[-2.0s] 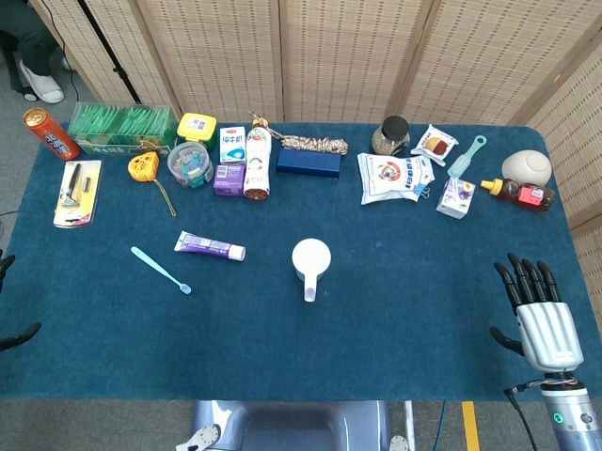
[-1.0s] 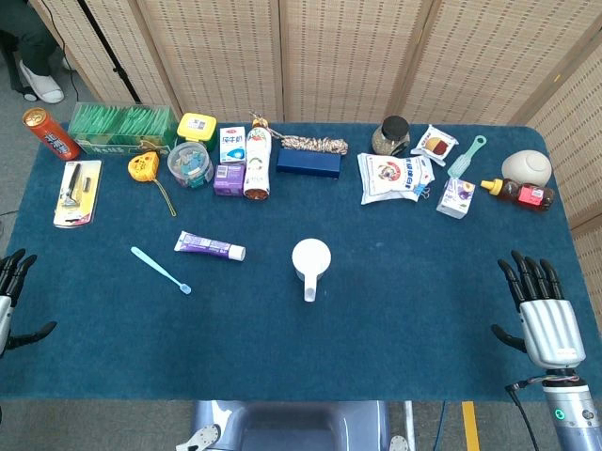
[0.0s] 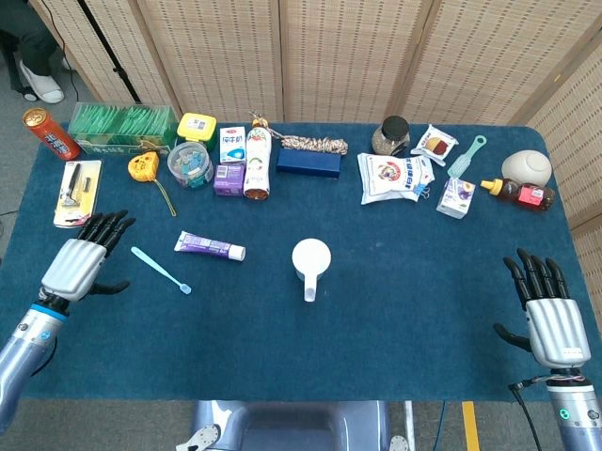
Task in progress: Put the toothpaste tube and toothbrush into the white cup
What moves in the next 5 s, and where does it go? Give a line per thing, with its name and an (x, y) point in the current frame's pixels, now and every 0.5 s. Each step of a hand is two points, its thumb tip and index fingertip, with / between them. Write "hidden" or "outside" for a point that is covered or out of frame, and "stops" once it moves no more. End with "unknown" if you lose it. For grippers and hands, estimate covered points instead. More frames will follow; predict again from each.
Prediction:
purple toothpaste tube: (210, 246) (210, 246) (210, 246) (210, 246) (209, 247) (204, 253) (201, 246) (206, 243) (216, 239) (236, 240) (278, 252)
left robot hand: (128, 283)/(134, 220) (167, 267)/(181, 211) (198, 261)/(213, 212) (218, 263)/(231, 225) (226, 261)/(235, 237) (222, 260)/(228, 242) (212, 255)/(218, 235) (216, 252)/(221, 233) (221, 249)/(225, 231) (241, 252)/(247, 230) (283, 264)/(290, 242)

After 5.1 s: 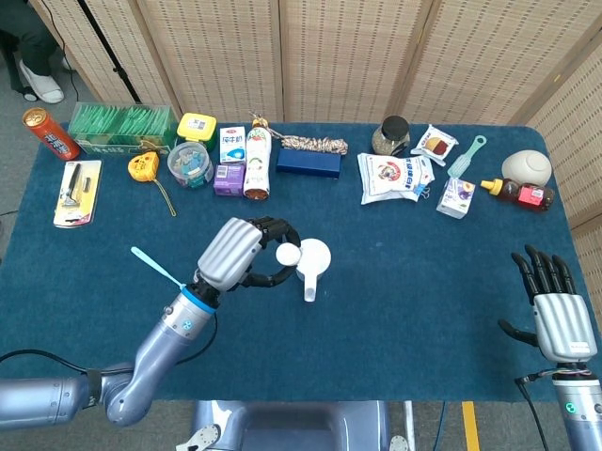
purple toothpaste tube: (288, 255) (294, 250) (303, 249) (308, 251) (309, 254) (307, 254) (304, 251) stops
left robot hand: (293, 267)/(299, 245) (298, 262)/(304, 241) (307, 260)/(312, 240) (312, 263)/(316, 244) (313, 264)/(317, 246) (310, 265)/(317, 242) (296, 261)/(309, 219) (257, 257)/(271, 208) (197, 264)/(216, 218) (163, 274)/(182, 241) (154, 275)/(168, 255)
right robot hand: (499, 321)/(514, 254) (499, 320)/(511, 254) (499, 320)/(511, 254) (498, 320)/(510, 254) (498, 320)/(509, 254) (499, 320)/(511, 254) (498, 321)/(510, 255) (496, 322)/(507, 256) (492, 324)/(502, 258) stops

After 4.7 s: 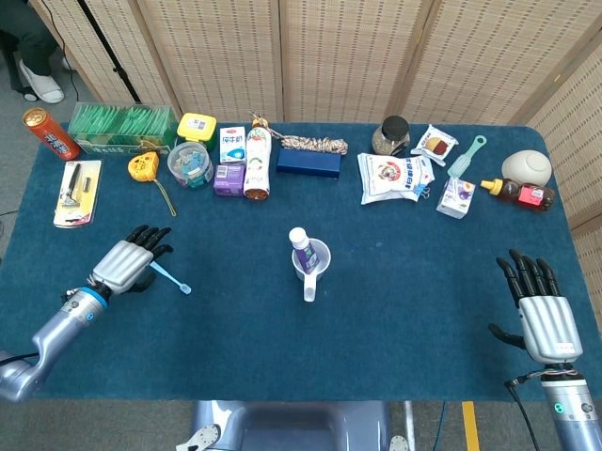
light blue toothbrush: (160, 270) (160, 270) (160, 270) (160, 270) (160, 270) (160, 270) (161, 270) (160, 267) (165, 261) (187, 260) (226, 262)
left robot hand: (154, 275)/(172, 250) (153, 275)/(166, 258) (154, 277)/(166, 259) (156, 278)/(167, 259) (157, 276)/(165, 263) (160, 275)/(164, 266) (161, 275)/(164, 267) (161, 272)/(165, 264) (169, 267)/(172, 259) (195, 268)/(198, 260) (231, 270)/(235, 262)

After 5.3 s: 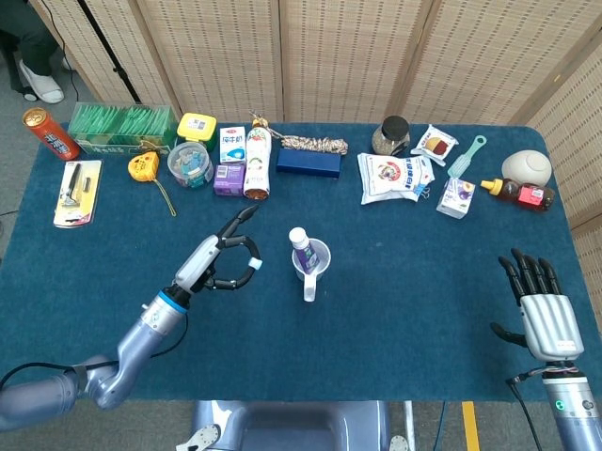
light blue toothbrush: (253, 263) (289, 267) (312, 260) (317, 261) (324, 260) (326, 260) (324, 258) stops
left robot hand: (252, 269)/(257, 260) (287, 272)/(292, 262) (309, 266)/(312, 256) (314, 266)/(318, 255) (326, 265)/(330, 252) (329, 262)/(332, 251) (325, 261)/(332, 248) (324, 260)/(337, 243) (322, 258)/(337, 239) (302, 248)/(315, 220) (219, 243)/(226, 194)
right robot hand: (492, 324)/(500, 257) (493, 323)/(502, 256) (496, 321)/(506, 256) (498, 320)/(508, 255) (497, 320)/(507, 255) (498, 320)/(509, 254) stops

